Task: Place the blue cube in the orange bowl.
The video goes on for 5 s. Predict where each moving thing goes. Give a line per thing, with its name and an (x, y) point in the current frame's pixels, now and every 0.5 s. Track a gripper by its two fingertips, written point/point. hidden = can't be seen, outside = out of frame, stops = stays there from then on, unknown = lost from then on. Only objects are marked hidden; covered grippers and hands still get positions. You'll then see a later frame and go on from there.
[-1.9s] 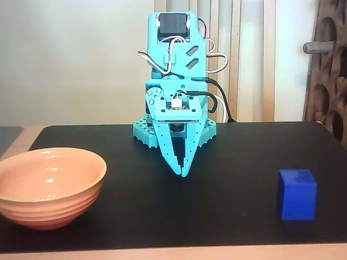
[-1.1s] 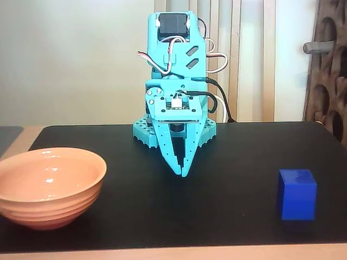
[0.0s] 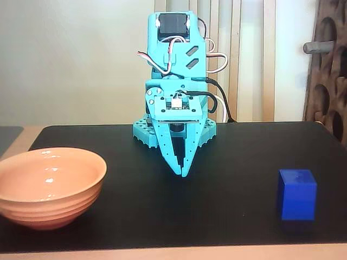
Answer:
gripper: (180, 176)/(180, 176) (180, 176)/(180, 176) (180, 176)/(180, 176) (180, 176)/(180, 176) (181, 178)/(168, 178) (181, 179)/(147, 179) (181, 179)/(143, 178) (181, 179)/(143, 179) (181, 154)/(142, 154) (182, 128)/(140, 128) (182, 119)/(138, 118)

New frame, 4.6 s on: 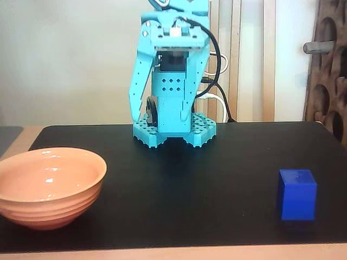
gripper: (182, 125)/(139, 125) (182, 118)/(138, 117) (182, 117)/(137, 117) (182, 117)/(137, 117) (196, 117)/(152, 118) (235, 113)/(193, 116) (268, 117)/(233, 124) (293, 115)/(258, 124) (307, 120)/(270, 131) (313, 123)/(271, 136) (318, 130)/(271, 143)

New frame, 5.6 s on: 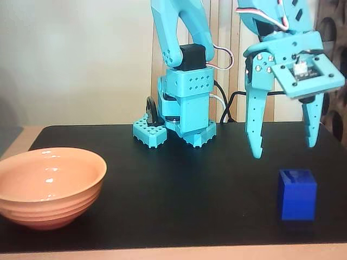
blue cube: (297, 194) (297, 194) (297, 194) (297, 194) (297, 194) (297, 194) (297, 194) (296, 194) (294, 193) (294, 190) (298, 186)
gripper: (311, 153)/(262, 164) (314, 164)/(264, 175) (311, 172)/(262, 181) (313, 176)/(265, 184) (315, 178)/(268, 187) (321, 179)/(274, 189) (320, 180)/(268, 190) (314, 188)/(262, 196) (306, 196)/(254, 202) (310, 200)/(269, 205) (310, 200)/(279, 204)

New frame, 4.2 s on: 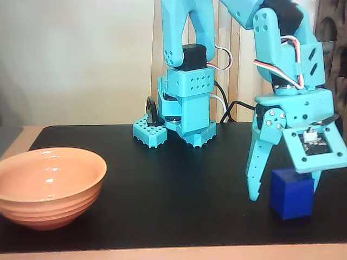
blue cube: (292, 193) (296, 189) (300, 184) (301, 175) (292, 146) (279, 119) (237, 103) (182, 95) (133, 93) (106, 94) (85, 99)
gripper: (309, 199)/(257, 206) (310, 200)/(278, 204) (310, 200)/(279, 204) (321, 184)/(289, 190) (310, 156)/(277, 164) (303, 129)/(268, 139) (261, 116)/(227, 124) (200, 111)/(168, 114) (152, 111)/(121, 111) (123, 111)/(94, 107) (100, 111)/(72, 106)

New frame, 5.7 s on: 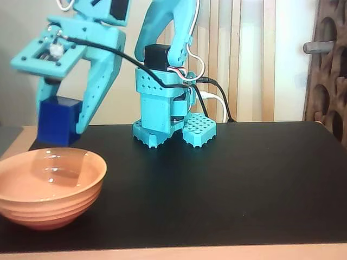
blue cube: (60, 121) (47, 141) (32, 160) (33, 167) (38, 170) (42, 172) (44, 174) (49, 181) stops
gripper: (77, 138)/(48, 131) (64, 156)/(34, 149) (46, 174)/(14, 166) (68, 190)/(34, 184) (63, 189)/(29, 182) (60, 188)/(27, 181) (60, 188)/(26, 181) (60, 188)/(15, 179) (60, 187)/(6, 176) stops

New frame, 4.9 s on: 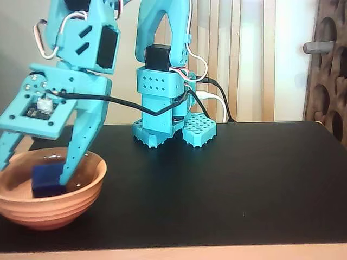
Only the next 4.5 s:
gripper: (60, 186)/(3, 174) (62, 186)/(4, 174) (64, 143)/(6, 129) (73, 109)/(16, 94) (133, 97)/(70, 88) (200, 103)/(139, 102) (216, 129)/(166, 132) (205, 139)/(159, 141) (201, 157)/(157, 159) (203, 169)/(160, 171)

